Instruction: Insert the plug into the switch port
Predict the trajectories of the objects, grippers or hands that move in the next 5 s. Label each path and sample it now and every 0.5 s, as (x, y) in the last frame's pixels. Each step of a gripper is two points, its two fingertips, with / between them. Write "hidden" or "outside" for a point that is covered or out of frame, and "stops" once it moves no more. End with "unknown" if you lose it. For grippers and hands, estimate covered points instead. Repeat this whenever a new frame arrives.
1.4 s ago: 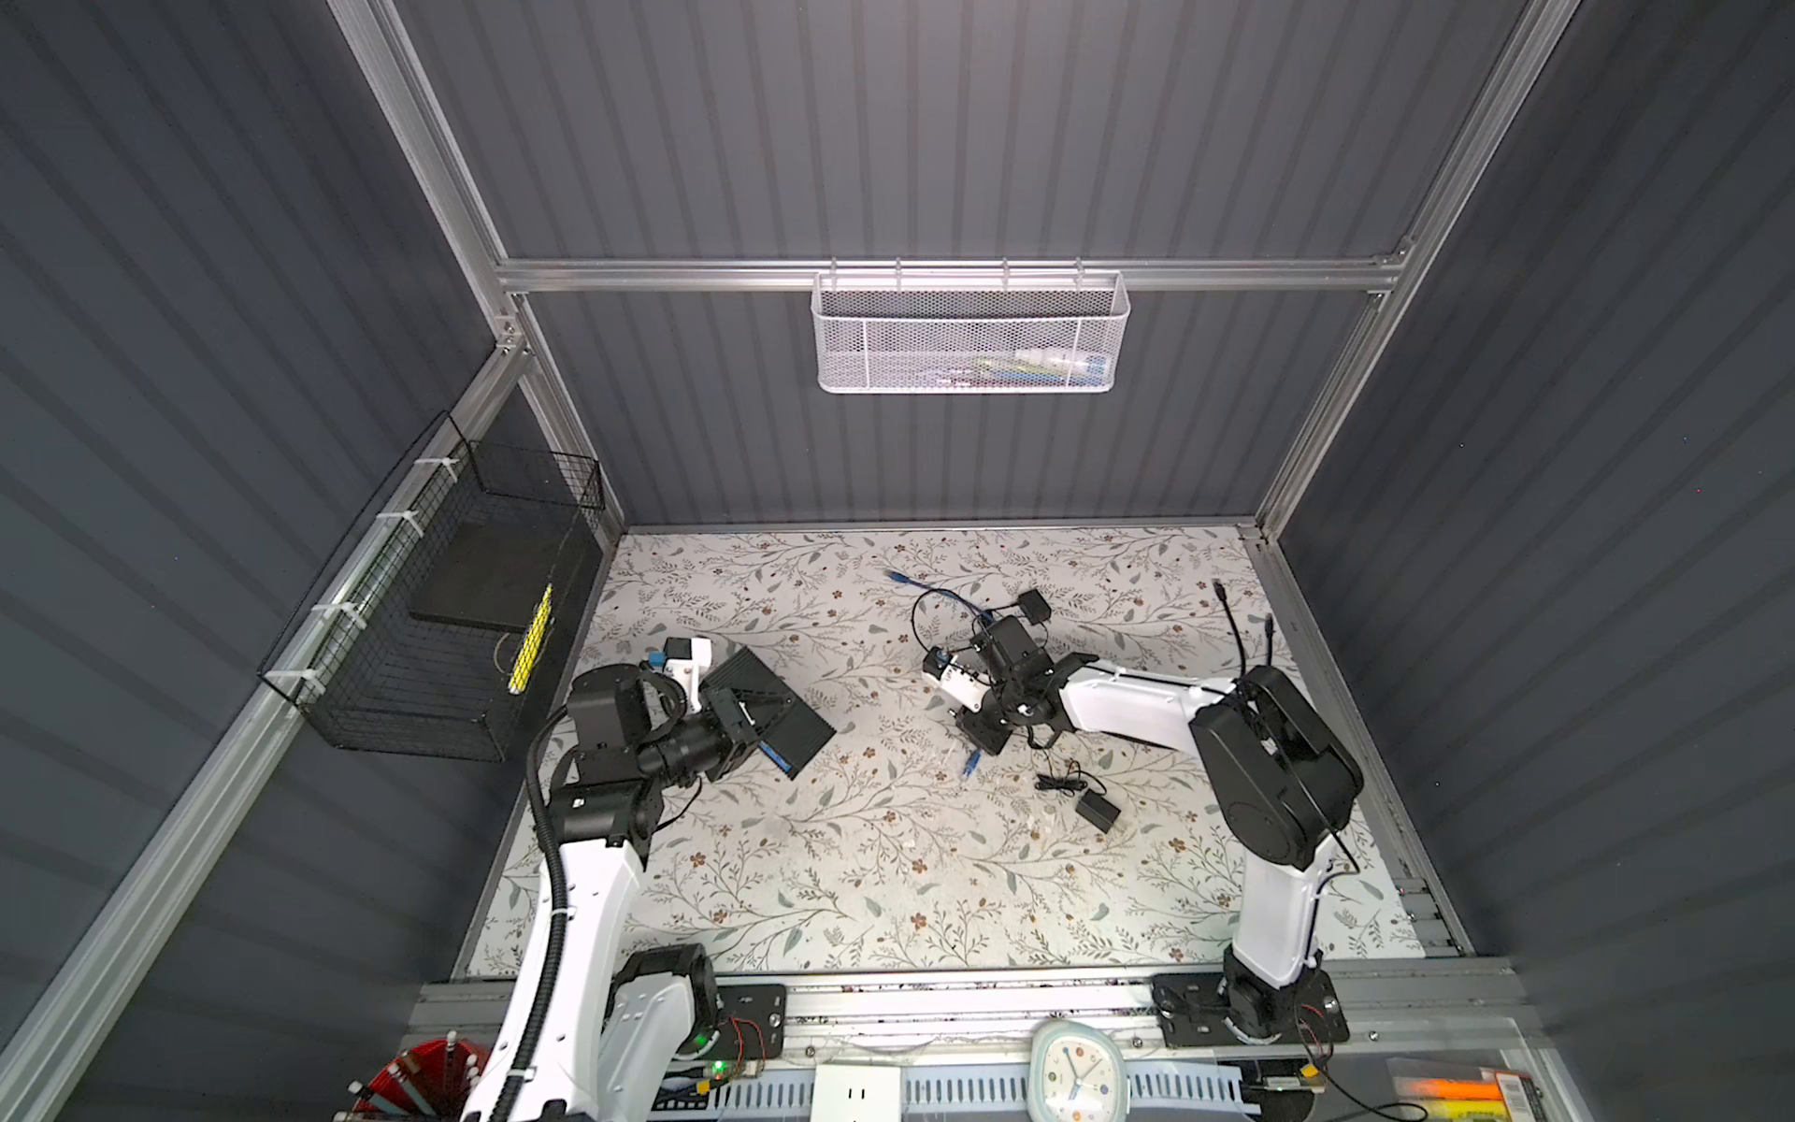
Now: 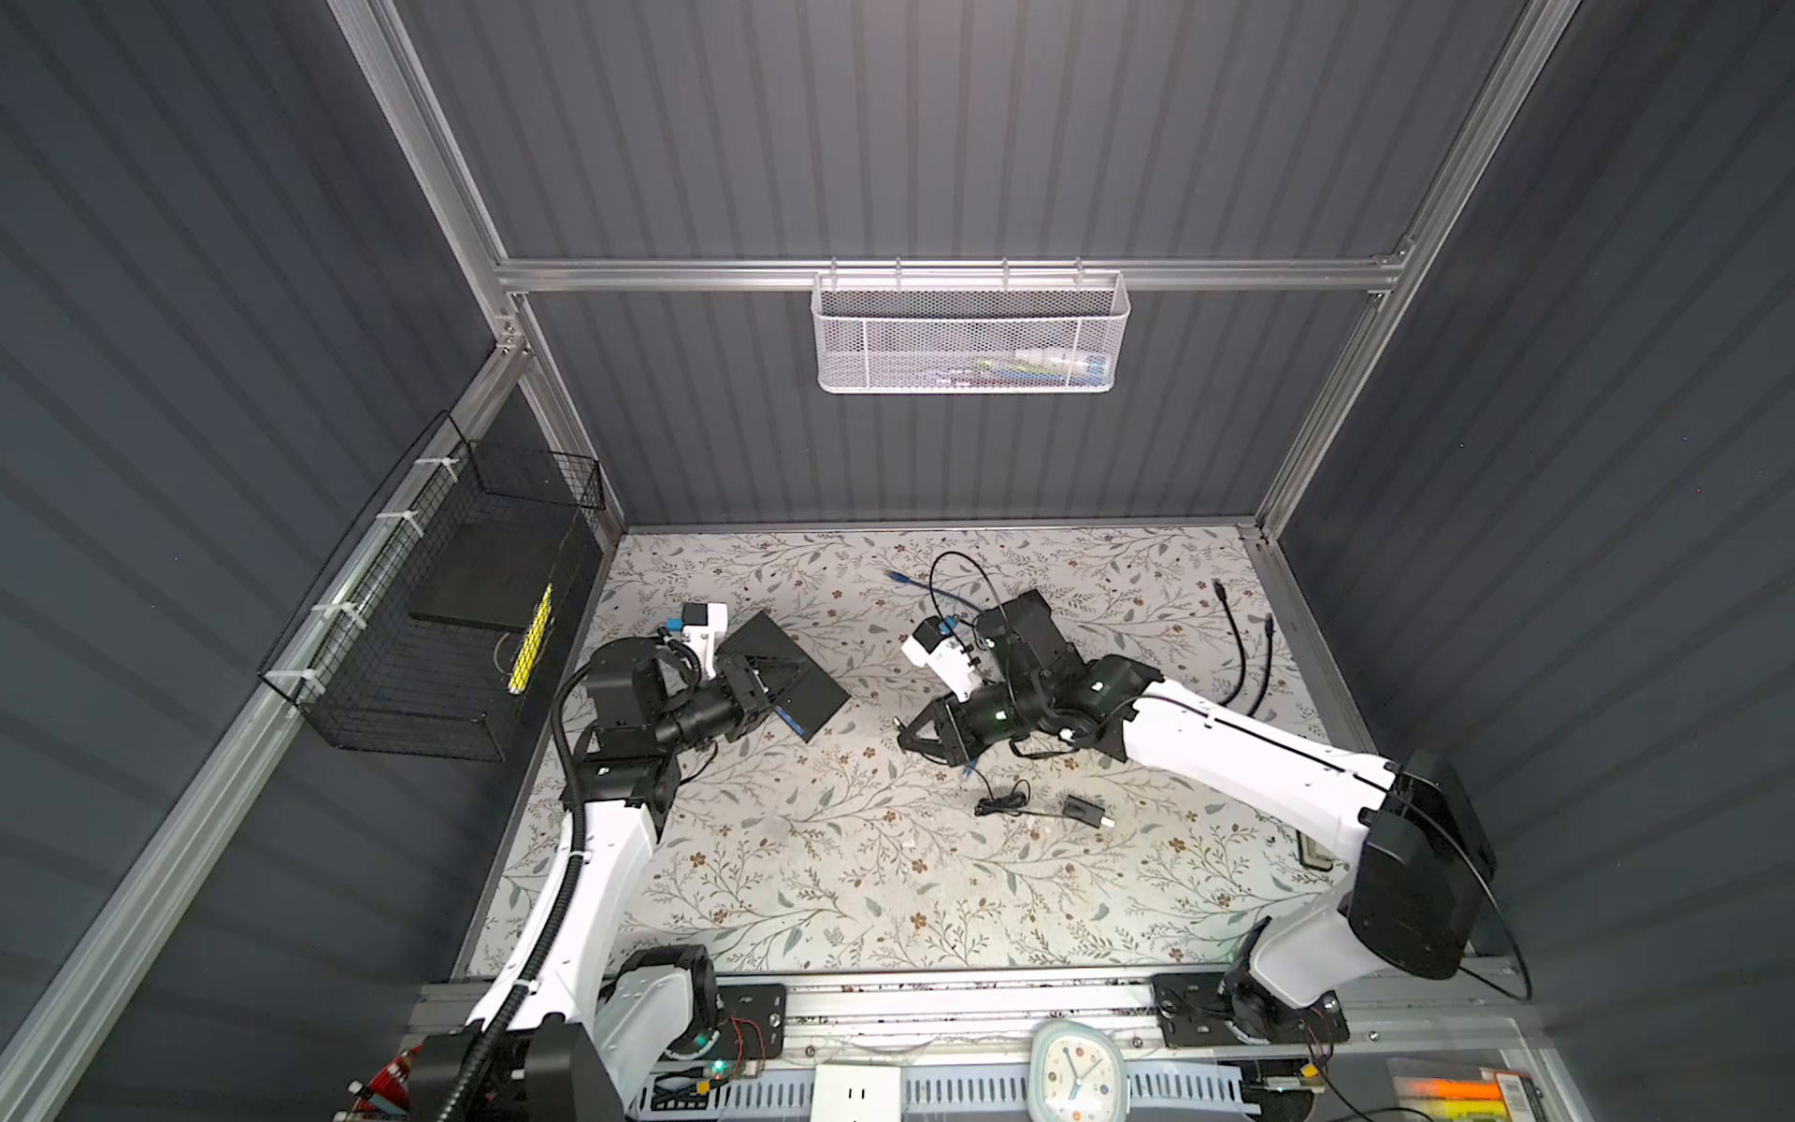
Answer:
black network switch: (782, 673) (792, 669) (801, 664) (805, 664) (805, 668) (805, 672) (802, 672) (798, 672) (794, 671) (791, 684) (790, 721)
black power adapter with cord: (1035, 805) (1021, 807) (1007, 810) (1000, 811) stops
robot's left gripper: (804, 670)/(809, 663) (823, 662)/(828, 655) (825, 656)/(830, 650) (826, 657)/(831, 651) (830, 666)/(836, 659) (826, 670)/(832, 663) (823, 672)/(829, 665) (824, 676)/(831, 670) (817, 669)/(824, 663) (817, 659)/(825, 650) (799, 725)/(806, 713)
robot's right gripper: (901, 744)/(904, 742) (868, 755)/(871, 754) (853, 744)/(856, 743) (851, 739)/(854, 738) (854, 742)/(857, 740) (848, 743)/(852, 741) (845, 741)/(848, 738) (842, 743)/(845, 740) (839, 733)/(842, 730) (851, 704)/(872, 687) (911, 723)/(941, 708)

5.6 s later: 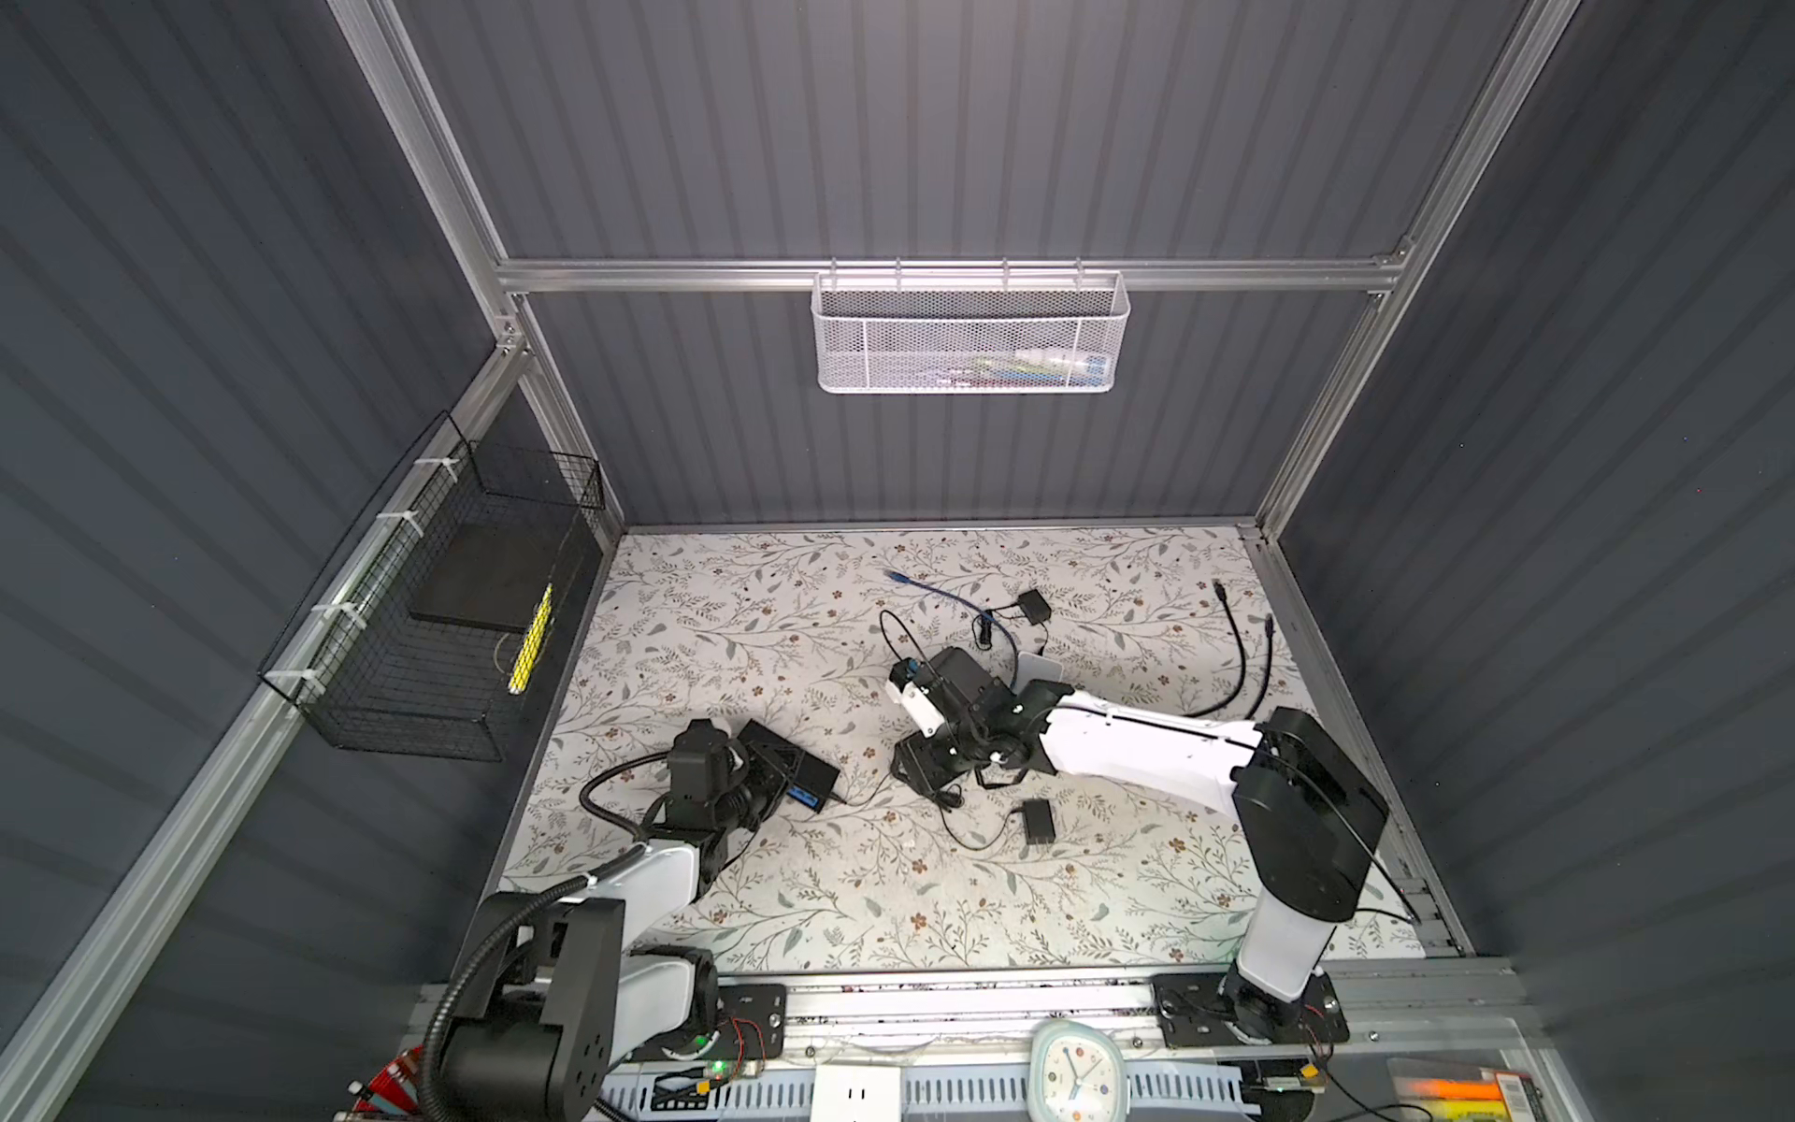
black network switch: (788, 766) (791, 763) (791, 758) (792, 755) (800, 759) (807, 763) (832, 755) (886, 723) (899, 723) (889, 727) (878, 728)
robot's left gripper: (793, 763)/(800, 751) (783, 772)/(805, 734) (739, 764)/(776, 710) (671, 782)/(723, 725) (653, 788)/(704, 730) (659, 784)/(709, 726) (699, 781)/(744, 728) (760, 760)/(799, 724) (823, 731)/(859, 705) (846, 720)/(871, 703) (842, 721)/(870, 704)
robot's right gripper: (894, 773)/(922, 755) (881, 763)/(914, 749) (874, 774)/(906, 754) (819, 775)/(850, 740) (785, 799)/(819, 748) (793, 792)/(822, 747) (849, 786)/(866, 743) (909, 758)/(921, 710) (929, 760)/(939, 709) (908, 768)/(914, 716) (905, 764)/(908, 711)

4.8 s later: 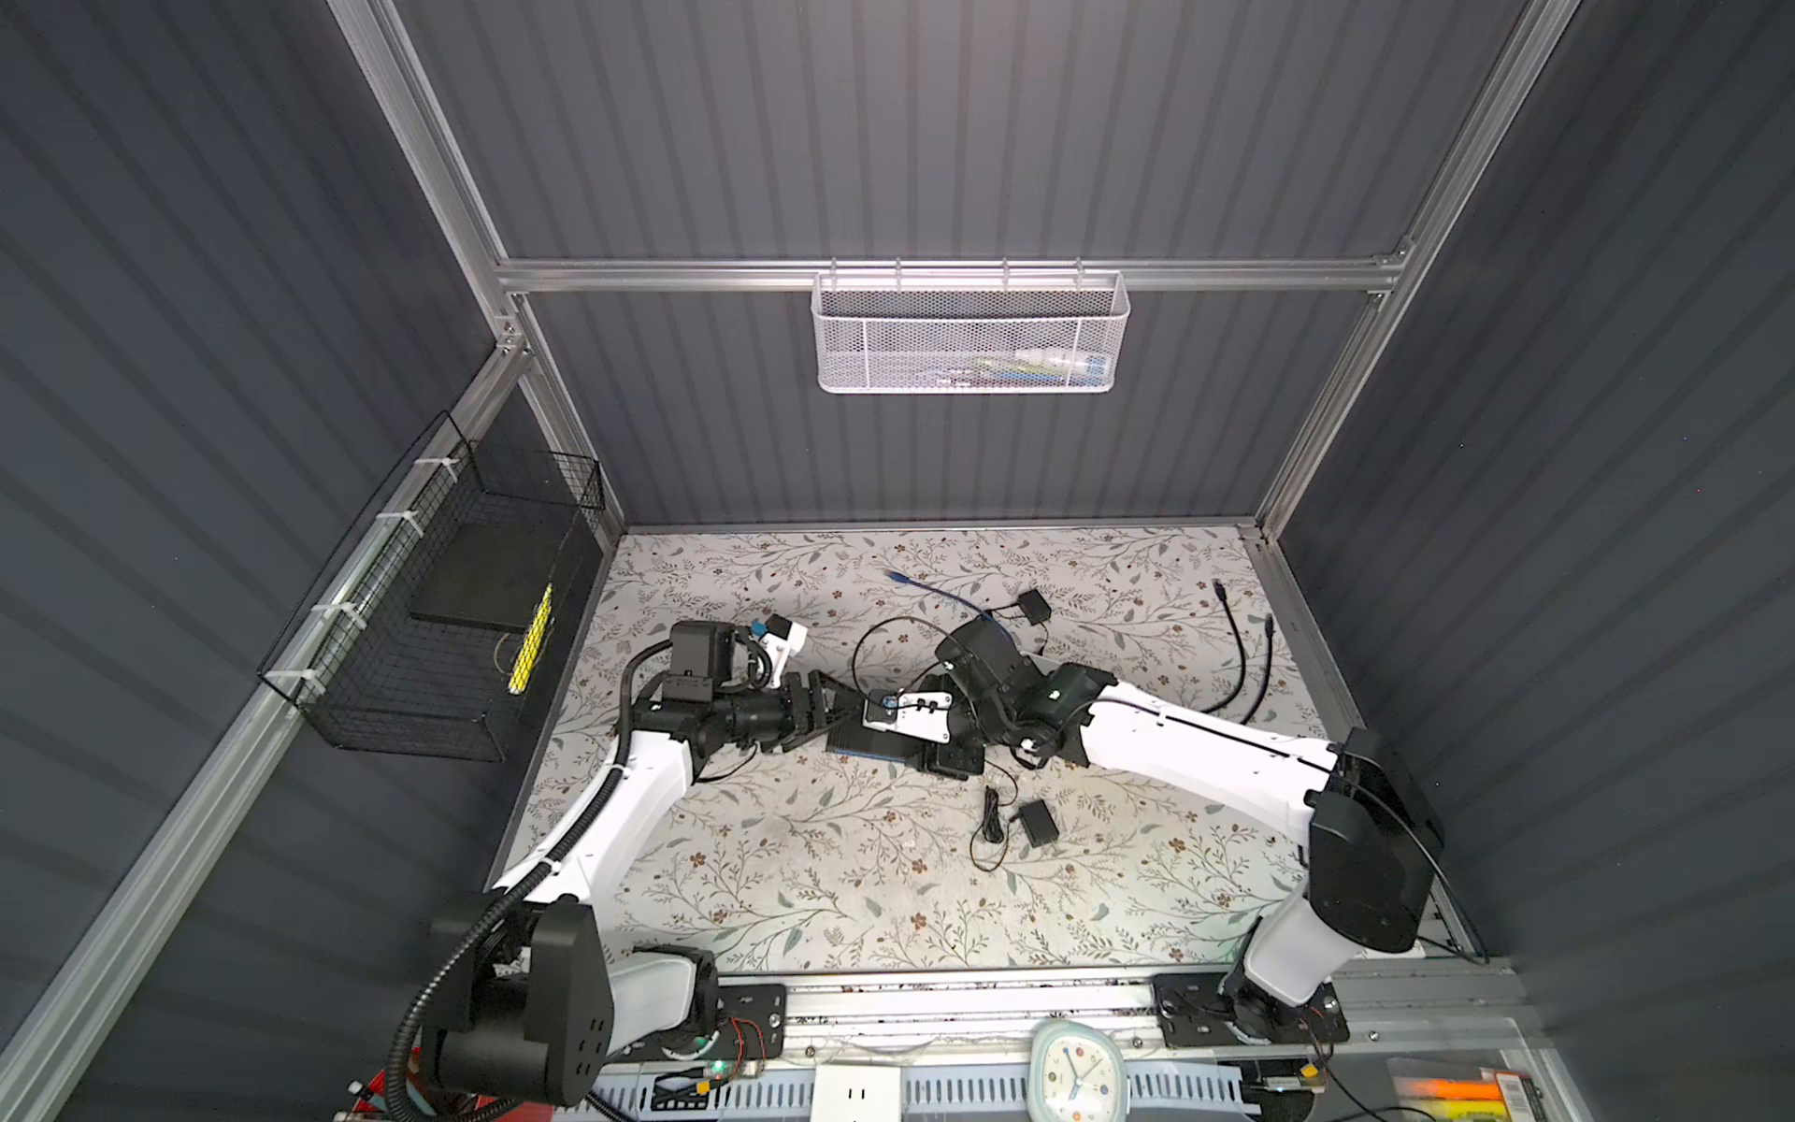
black network switch: (881, 729) (875, 726) (869, 726) (865, 725) (861, 724) (856, 719) (853, 713) (851, 704) (837, 681) (809, 670) (788, 710)
black power adapter with cord: (1015, 819) (1013, 819) (1010, 819) (1007, 818) (1004, 816) (1003, 815) (1001, 812) (1000, 809) (994, 791) (978, 763) (959, 763)
robot's left gripper: (845, 718)/(869, 702) (845, 729)/(873, 711) (850, 727)/(874, 711) (854, 728)/(873, 713) (855, 728)/(873, 716) (858, 724)/(867, 719) (857, 721)/(866, 718) (857, 713)/(866, 711) (837, 686)/(846, 678) (802, 684)/(812, 673) (787, 722)/(799, 711)
robot's right gripper: (907, 763)/(911, 711) (905, 760)/(910, 706) (894, 759)/(900, 705) (887, 758)/(890, 703) (882, 756)/(884, 701) (876, 746)/(876, 692) (876, 740)/(876, 687) (878, 732)/(880, 679) (925, 741)/(944, 683) (984, 714)/(1014, 689) (981, 744)/(1009, 735)

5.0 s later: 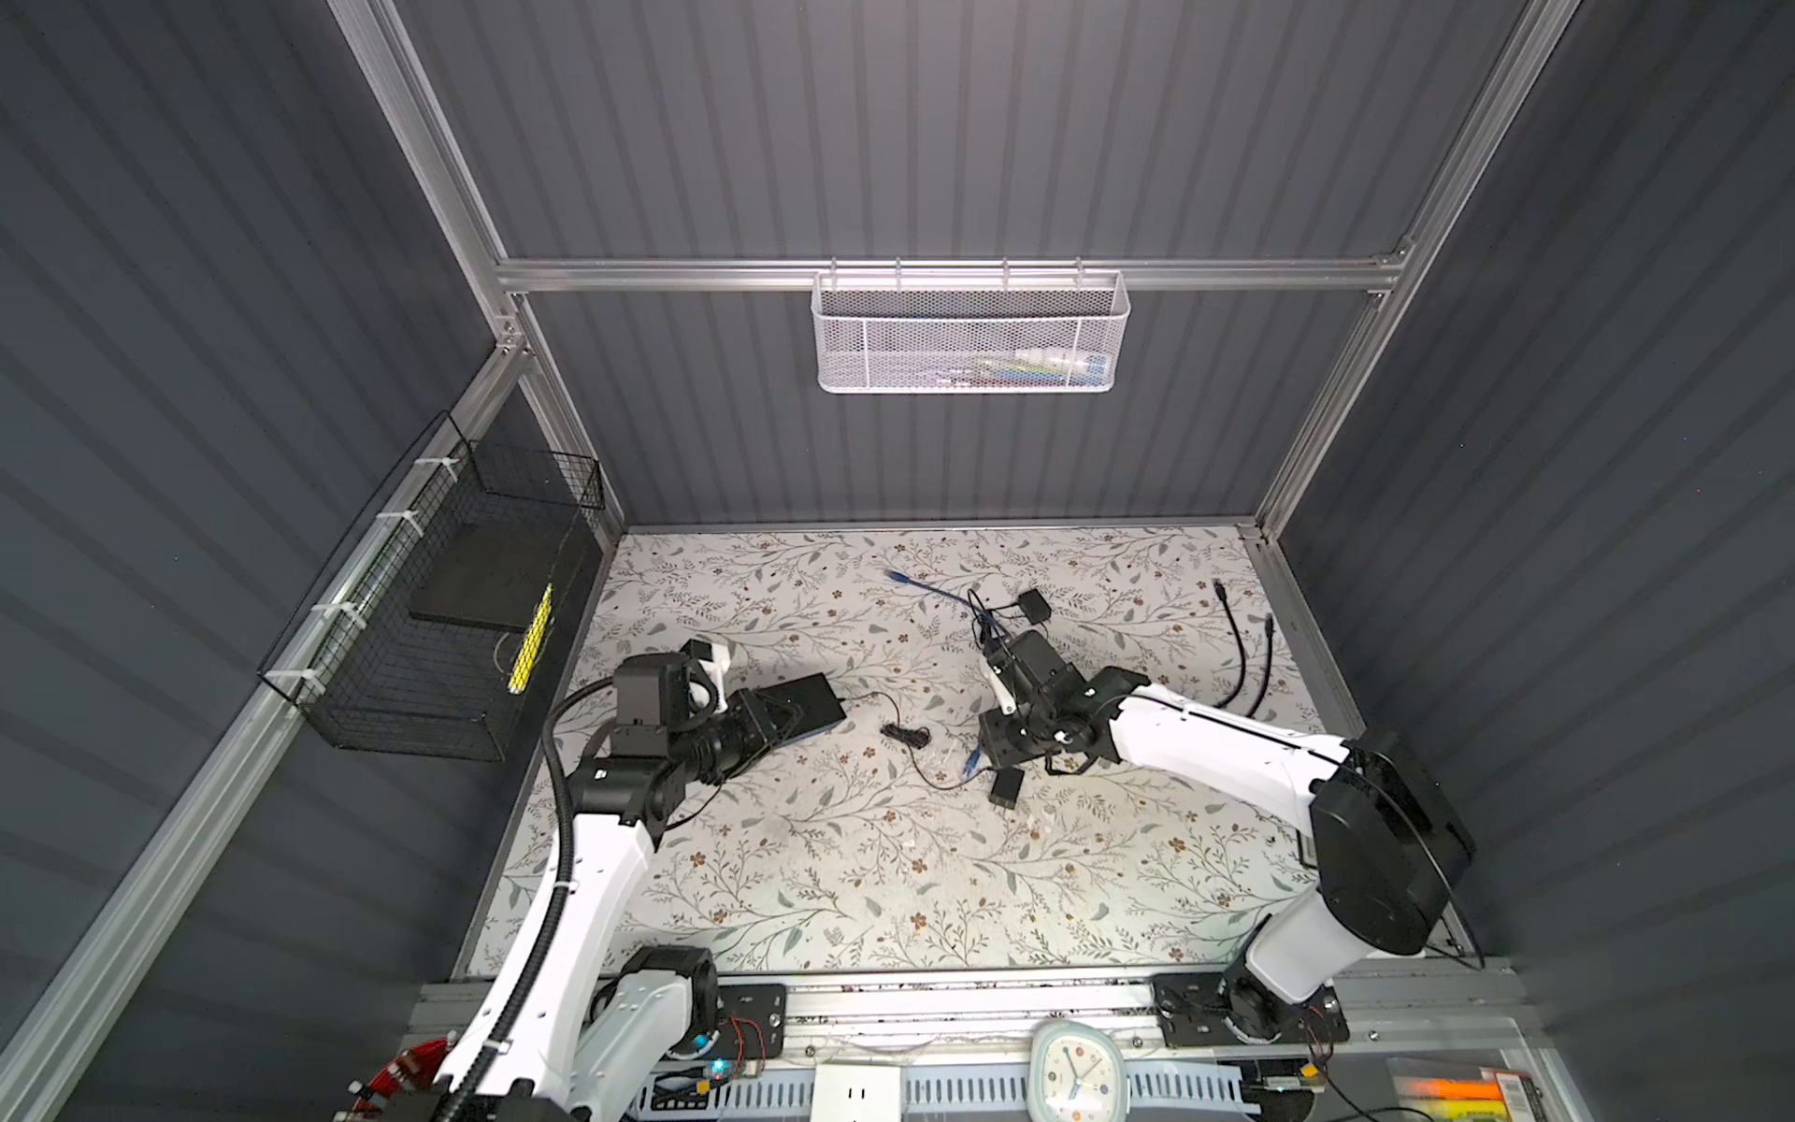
black network switch: (788, 710) (788, 740) (788, 753) (788, 757) (788, 757) (791, 755) (798, 750) (802, 742) (802, 736) (802, 750) (802, 755)
blue ethernet cable: (976, 656) (976, 656) (974, 656) (970, 654) (959, 640) (976, 617) (1127, 607) (1135, 686) (1094, 707) (1071, 721) (1071, 721)
robot's left gripper: (787, 722)/(799, 711) (786, 757)/(797, 747) (784, 763)/(796, 754) (784, 768)/(796, 758) (784, 767)/(796, 758) (786, 767)/(798, 758) (794, 761)/(805, 751) (799, 753)/(809, 742) (799, 740)/(808, 730) (801, 761)/(810, 751) (800, 766)/(809, 756)
robot's right gripper: (981, 744)/(1009, 735) (971, 757)/(999, 753) (965, 732)/(992, 731) (971, 725)/(991, 725) (979, 711)/(983, 712) (1004, 661)/(1006, 661) (1130, 634)/(1132, 635) (1140, 741)/(1142, 743) (1085, 769)/(1088, 772) (1011, 754)/(1031, 776) (1015, 784)/(1047, 784)

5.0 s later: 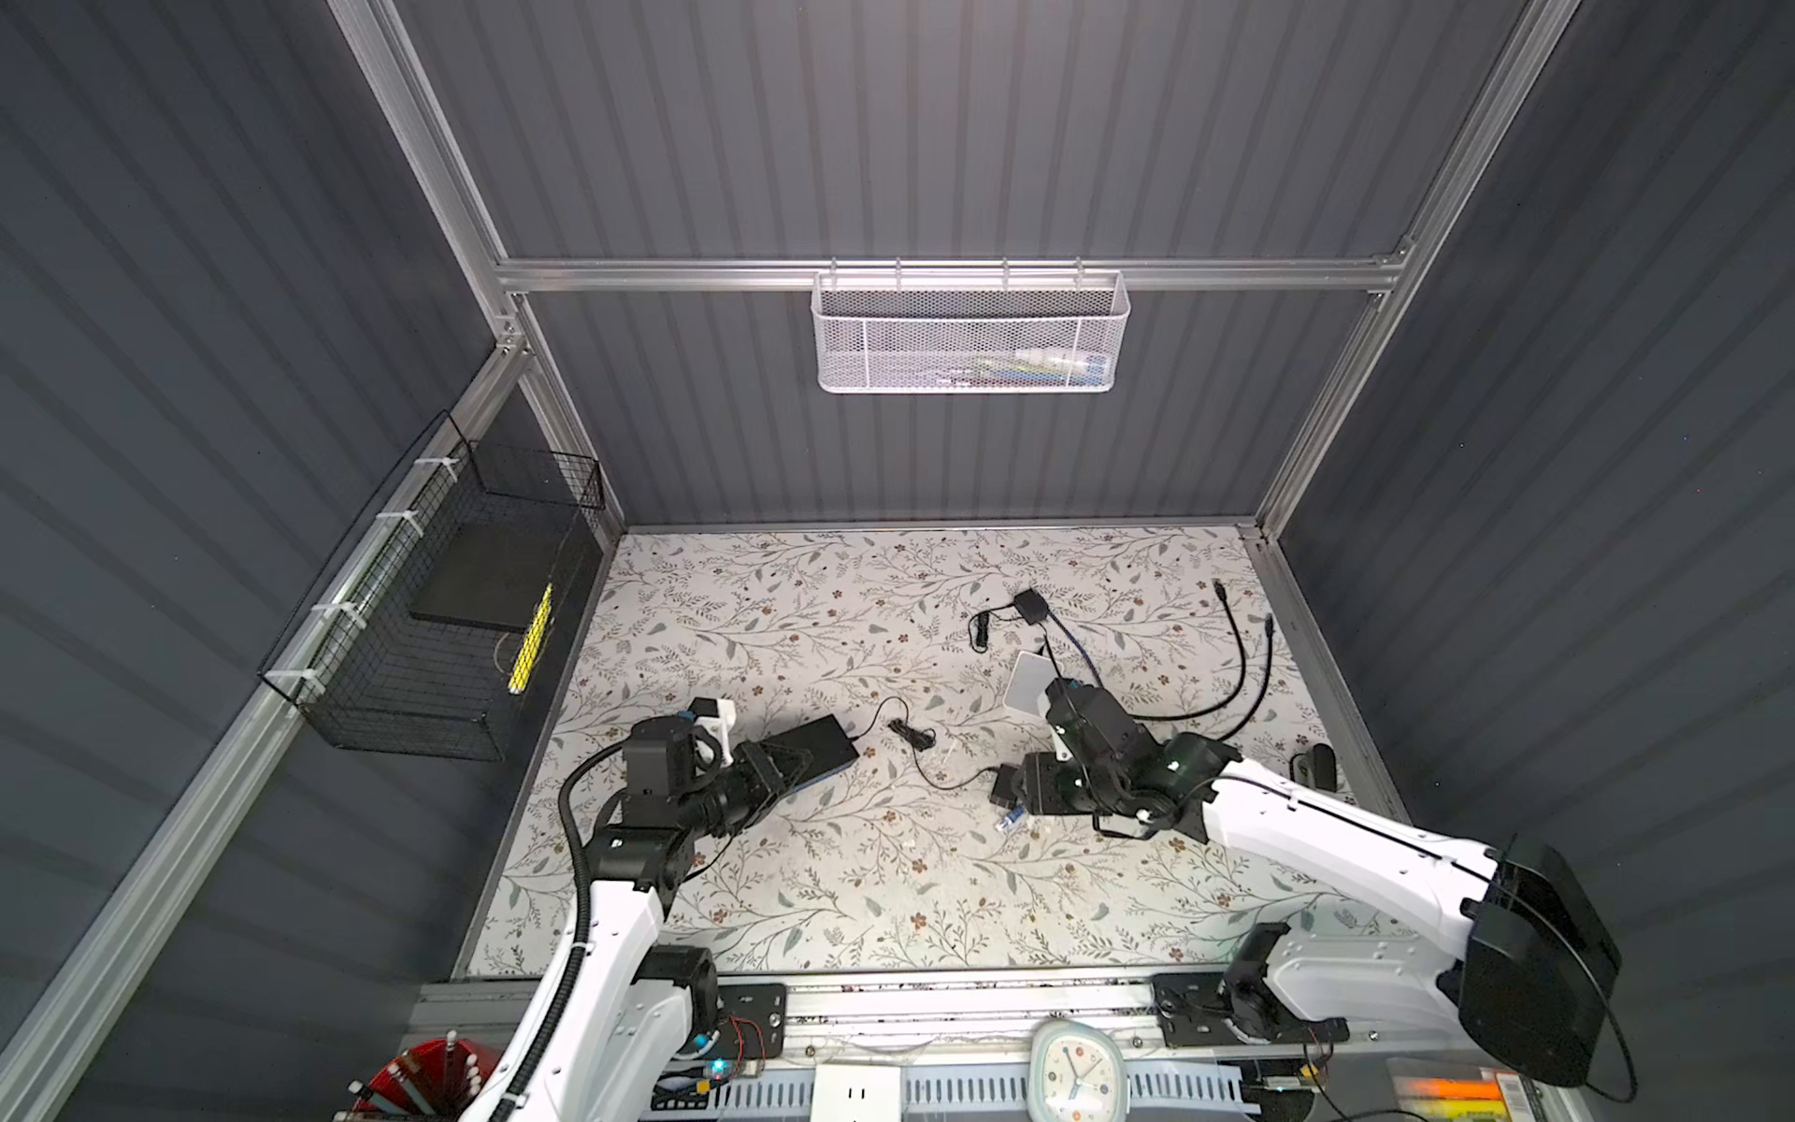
robot's right gripper: (1015, 785)/(1047, 784) (1016, 828)/(1041, 799) (1024, 841)/(1037, 806) (1016, 822)/(1026, 793) (1004, 828)/(1008, 813) (993, 847)/(998, 829) (984, 845)/(992, 814) (982, 845)/(990, 808) (983, 850)/(990, 812) (985, 845)/(992, 809) (999, 839)/(1006, 805)

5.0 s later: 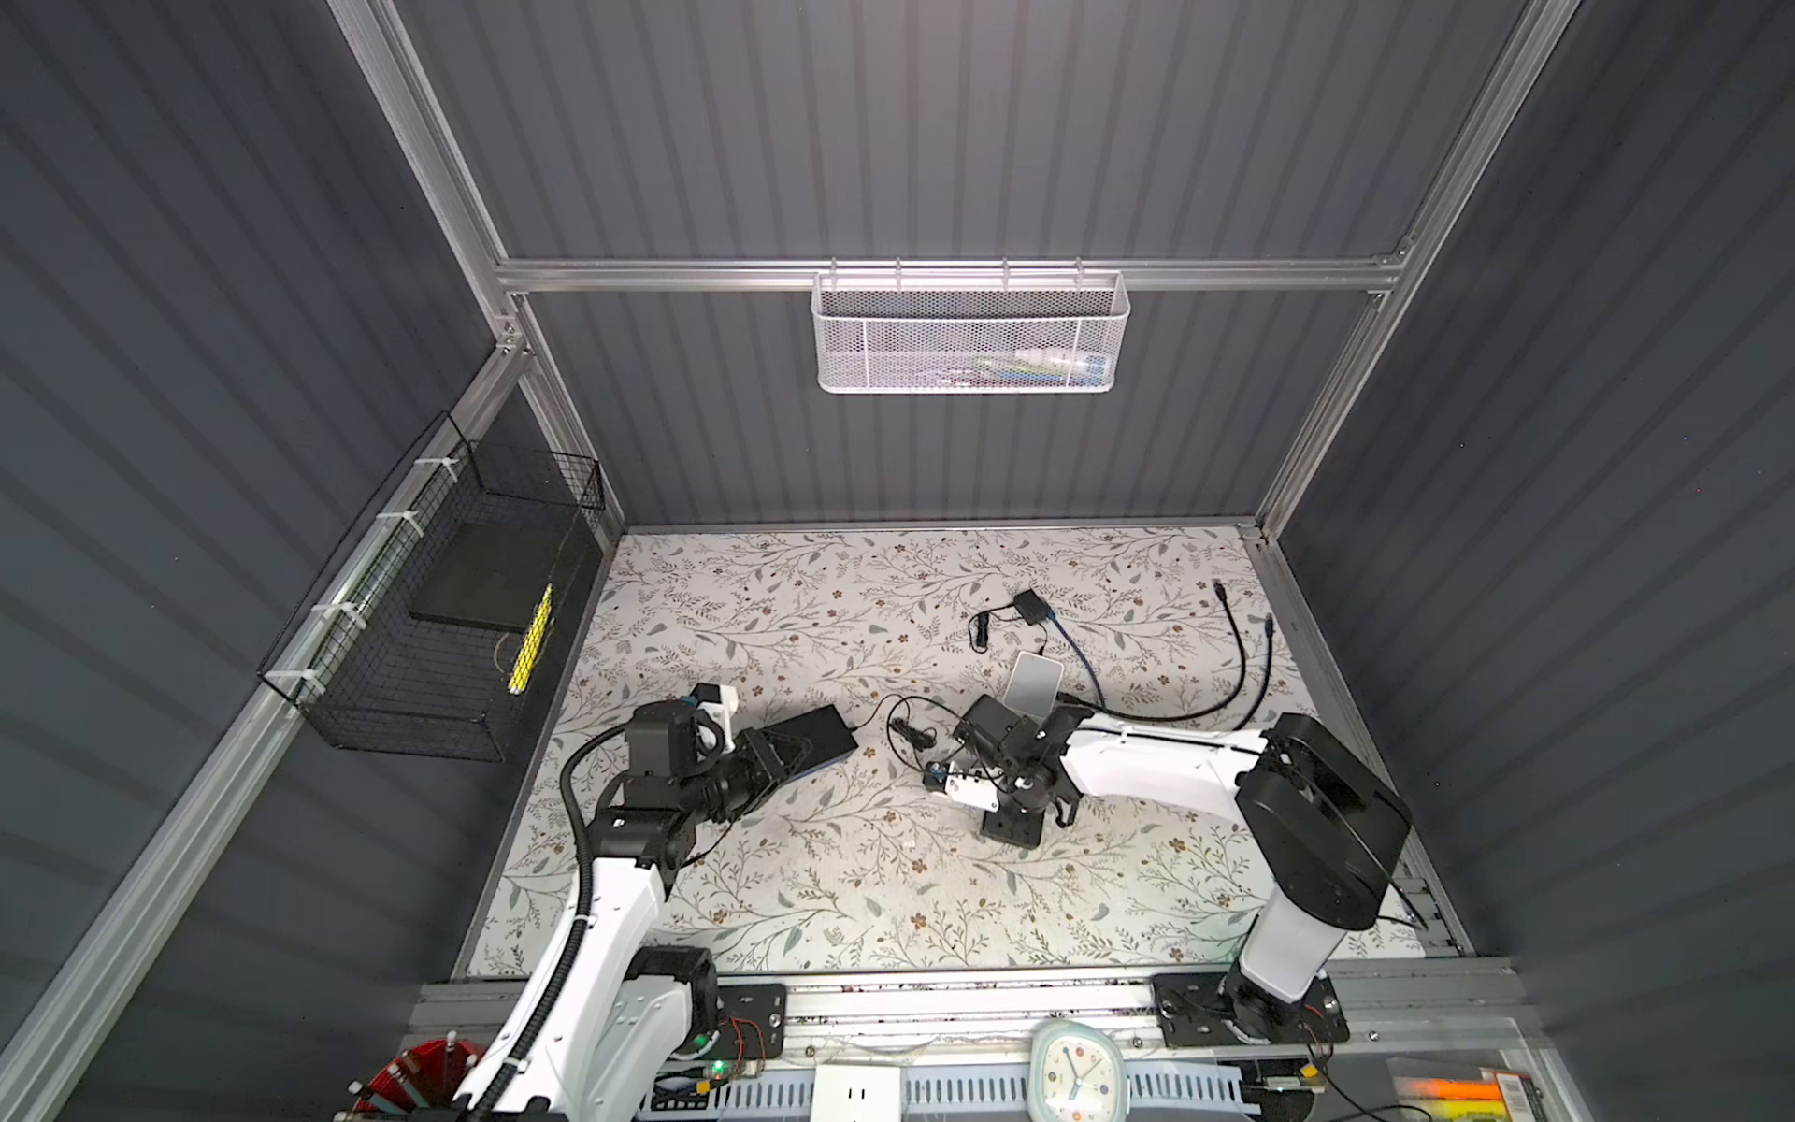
black network switch: (802, 743) (802, 738) (799, 725) (794, 708) (784, 698) stops
blue ethernet cable: (1066, 729) (1073, 737) (1101, 767) (1086, 776) (1032, 784) (992, 783) (981, 783) (977, 782) stops
robot's left gripper: (800, 755)/(809, 745) (799, 749)/(809, 739) (798, 737)/(808, 727) (792, 717)/(801, 707) (786, 708)/(793, 697) (797, 712)/(802, 701) (801, 700)/(806, 690) stops
robot's right gripper: (999, 839)/(1006, 805) (989, 832)/(994, 811) (987, 818)/(990, 809) (942, 753)/(946, 744) (885, 734)/(891, 727) (849, 727)/(854, 721) (843, 733)/(848, 727) (841, 733)/(847, 727) (828, 727)/(833, 721) stops

